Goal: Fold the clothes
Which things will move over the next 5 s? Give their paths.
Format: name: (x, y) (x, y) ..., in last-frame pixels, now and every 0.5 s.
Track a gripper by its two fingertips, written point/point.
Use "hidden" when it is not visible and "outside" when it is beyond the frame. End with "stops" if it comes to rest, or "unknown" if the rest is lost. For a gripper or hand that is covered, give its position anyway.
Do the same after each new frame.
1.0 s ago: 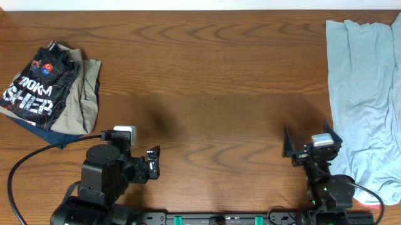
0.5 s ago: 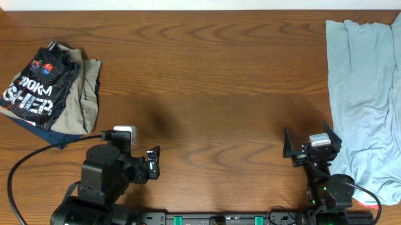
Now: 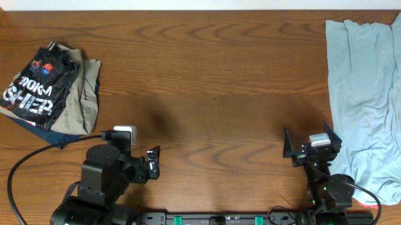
robot's left gripper: (126, 145)/(159, 148) (122, 147)/(155, 149) (117, 146)/(149, 145) (111, 122)/(145, 124) (109, 126)/(142, 126) stops

